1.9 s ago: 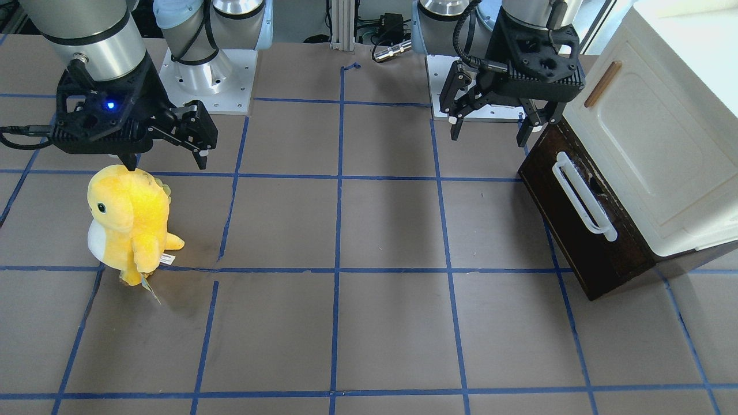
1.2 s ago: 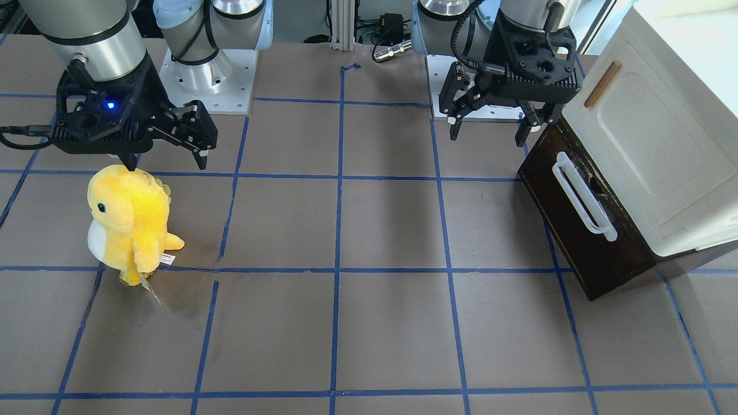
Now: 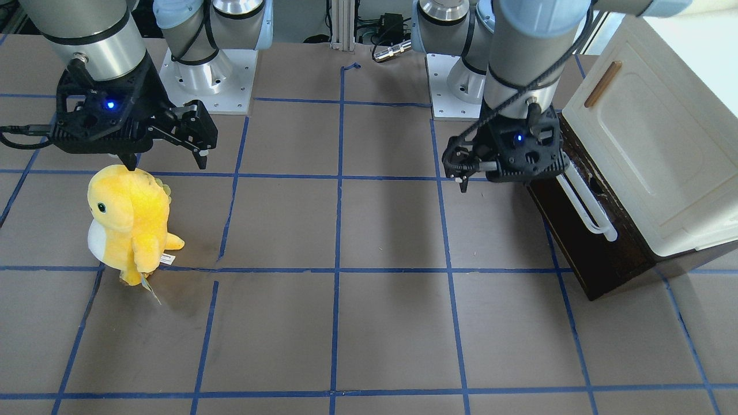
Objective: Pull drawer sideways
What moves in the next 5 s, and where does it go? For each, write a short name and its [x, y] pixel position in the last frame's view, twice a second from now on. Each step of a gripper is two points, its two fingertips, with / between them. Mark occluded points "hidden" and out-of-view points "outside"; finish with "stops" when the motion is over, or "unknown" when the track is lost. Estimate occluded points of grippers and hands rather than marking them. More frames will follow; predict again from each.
robot's left gripper: [522, 180]/[466, 187] [540, 212]/[490, 224] [567, 215]/[522, 226] [583, 205]/[543, 213] [590, 199]/[552, 206] [591, 197]/[554, 203] [593, 194]/[562, 200] [590, 194]/[565, 198] [589, 195]/[569, 199] stops

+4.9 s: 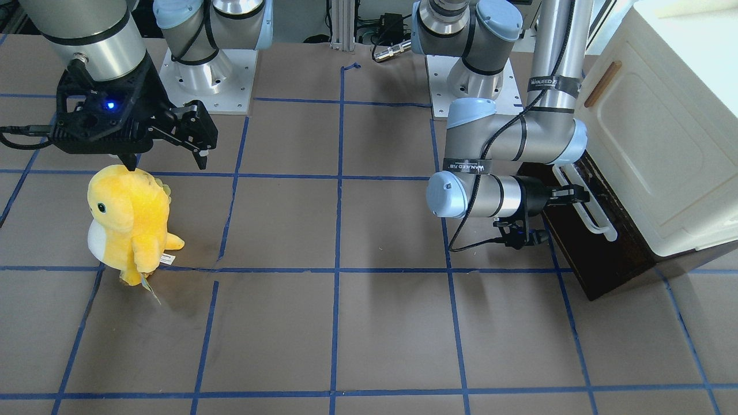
dark brown drawer with white handle: [616, 202] [615, 202] [614, 202] [614, 203] [608, 205] [602, 206] [589, 207] [580, 208] [576, 208] stops
robot's left gripper: [588, 196]/[572, 199] [586, 196]/[574, 198] [585, 197]/[574, 198] [583, 198]/[572, 200] [578, 201]/[567, 203] [565, 206]/[554, 208] [548, 208]/[538, 209] [539, 209]/[529, 210] [534, 210]/[524, 212] [532, 210]/[521, 211] [539, 206]/[514, 210]

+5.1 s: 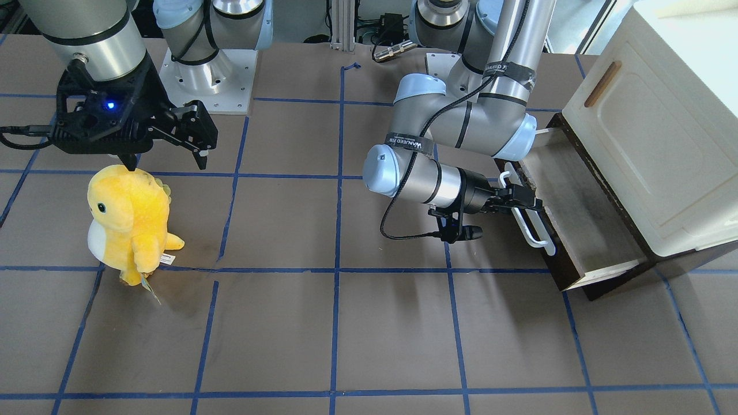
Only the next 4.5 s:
robot's left gripper: [540, 205]/[515, 209] [544, 204]/[518, 209] [544, 204]/[518, 208] [544, 204]/[514, 209] [534, 205]/[497, 210] [505, 204]/[460, 207] [497, 154]/[445, 157] [515, 126]/[457, 126] [537, 141]/[479, 138] [547, 152]/[488, 148]

